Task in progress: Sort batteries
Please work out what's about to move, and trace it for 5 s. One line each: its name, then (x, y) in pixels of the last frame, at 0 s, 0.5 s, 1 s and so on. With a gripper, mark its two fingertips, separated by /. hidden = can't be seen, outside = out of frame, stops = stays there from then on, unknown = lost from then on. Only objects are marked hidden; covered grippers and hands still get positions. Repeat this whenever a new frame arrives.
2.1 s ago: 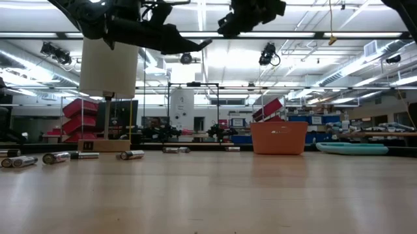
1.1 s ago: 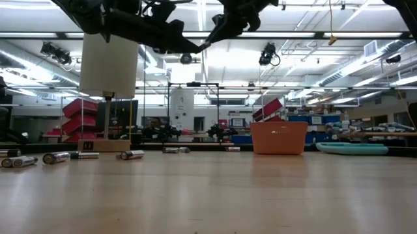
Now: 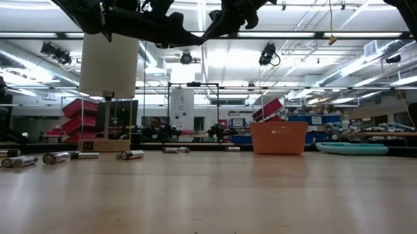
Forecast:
black and silver battery: (200, 40) (202, 42) (220, 58) (264, 99) hidden hidden hidden hidden hidden hidden hidden
robot's left gripper: (200, 41)/(201, 41) (200, 40)/(202, 39) (195, 54)/(199, 53) (191, 59)/(195, 59) (190, 59)/(195, 59) (188, 71)/(192, 71) (198, 58)/(200, 58) (190, 50)/(192, 48) (173, 54)/(172, 52) (151, 73)/(151, 71) (137, 75)/(135, 76)
robot's right gripper: (206, 36)/(203, 37) (205, 37)/(204, 37) (219, 55)/(218, 54) (266, 101)/(267, 102) (276, 119)/(277, 120) (266, 116)/(268, 119) (251, 101)/(251, 107) (241, 69)/(239, 75) (219, 53)/(217, 55) (212, 82)/(215, 82) (199, 83)/(203, 86)

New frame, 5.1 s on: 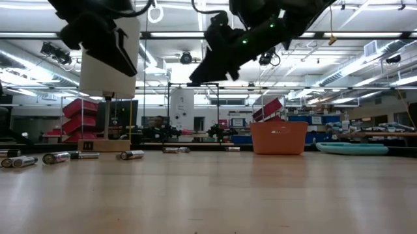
thin silver battery: (123, 156) (123, 156) (123, 156) (123, 156) (123, 156) (123, 156) (123, 156) (123, 156) (123, 156) (117, 156) (111, 156)
robot's left gripper: (136, 74)/(133, 74) (128, 70)/(126, 72) (124, 70)/(124, 71) (125, 69)/(124, 70) (125, 67)/(126, 69) (120, 70)/(121, 72) (119, 70)/(119, 72) (106, 79)/(105, 78) (88, 79)/(87, 80) (91, 77)/(90, 78) (93, 75)/(92, 77)
robot's right gripper: (190, 80)/(194, 83) (188, 77)/(194, 77) (191, 89)/(196, 90) (192, 92)/(198, 94) (177, 118)/(183, 120) (175, 118)/(181, 120) (176, 128)/(183, 131) (156, 125)/(160, 127) (129, 124)/(128, 123) (135, 150)/(134, 147) (137, 154)/(136, 151)

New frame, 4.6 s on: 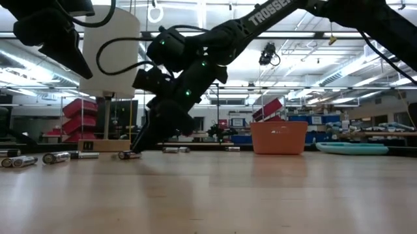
black and silver battery: (130, 155) (132, 155) (122, 155) (118, 155) (120, 155) (121, 155) (127, 147) (135, 137) (142, 124) (132, 81) (121, 46)
thin silver battery: (116, 156) (110, 156) (109, 157) (105, 157) (109, 157) hidden hidden (112, 157) (116, 157) (114, 157) (111, 157)
robot's left gripper: (91, 77)/(90, 78) (93, 75)/(92, 77) (93, 75)/(92, 76) (94, 74)/(93, 76) (96, 72)/(97, 74) (94, 74)/(94, 75) (93, 70)/(92, 70) (93, 69)/(93, 70) (109, 54)/(109, 54) (99, 35)/(95, 35) (99, 24)/(97, 23)
robot's right gripper: (135, 153)/(134, 150) (138, 155)/(138, 152) (140, 148)/(140, 145) (122, 135)/(127, 135) (114, 134)/(130, 132) (114, 162)/(133, 159) (128, 167)/(135, 165) (141, 159)/(143, 158) (143, 127)/(144, 127) (139, 84)/(140, 85) (127, 38)/(128, 40)

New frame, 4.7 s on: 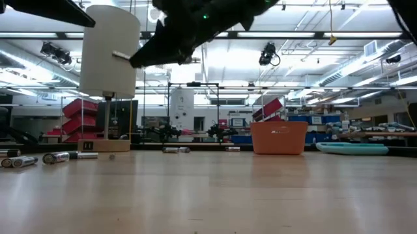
black and silver battery: (124, 57) (120, 39) (115, 22) (115, 21) (115, 23) (117, 24) (118, 25) (63, 14) (8, 4) hidden hidden
robot's left gripper: (95, 25)/(90, 24) (106, 23)/(104, 22) (112, 24)/(110, 23) (114, 27)/(113, 26) (117, 23)/(115, 22) (117, 22)/(116, 21) (117, 21)/(116, 21) outside outside outside outside
robot's right gripper: (133, 64)/(134, 65) (127, 36)/(128, 37) (123, 29)/(124, 30) (123, 30)/(125, 31) (123, 30)/(125, 31) (123, 30)/(125, 31) (123, 31)/(126, 32) (165, 76)/(167, 75) (198, 90)/(199, 91) (190, 84)/(191, 85) (184, 80)/(186, 81)

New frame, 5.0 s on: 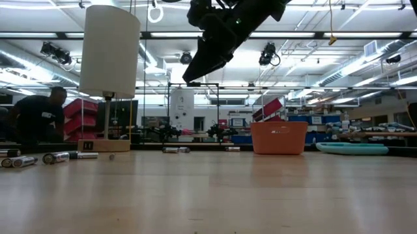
black and silver battery: (83, 155) (83, 155) (83, 155) (83, 155) (83, 155) (83, 155) (83, 155) (92, 155) (96, 155) (98, 131) (68, 51)
robot's left gripper: outside outside outside outside outside outside outside outside outside (30, 1)/outside (25, 37)/(13, 37)
robot's right gripper: (184, 80)/(186, 81) (181, 91)/(182, 92) (180, 93)/(182, 94) (169, 79)/(171, 81) (152, 48)/(156, 52) (104, 72)/(109, 74) (80, 134)/(87, 134) (87, 158)/(96, 156) (98, 158)/(99, 158) (92, 131)/(93, 132) (65, 48)/(66, 49)

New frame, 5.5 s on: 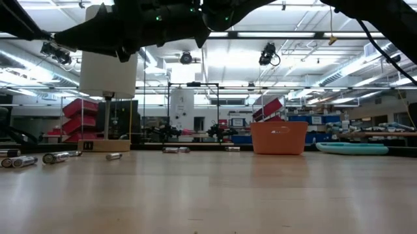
robot's left gripper: (44, 38)/(36, 39) (59, 34)/(54, 34) (58, 35)/(54, 35) (55, 37)/(54, 37) outside outside outside outside outside outside outside
robot's right gripper: (57, 36)/(58, 37) (54, 31)/(55, 32) (54, 31)/(55, 32) (54, 31)/(55, 34) (103, 57)/(104, 61) (134, 108)/(135, 110) (127, 109)/(128, 110) (121, 103)/(124, 105) (118, 119)/(123, 119) (117, 123)/(128, 123) (113, 115)/(126, 115)

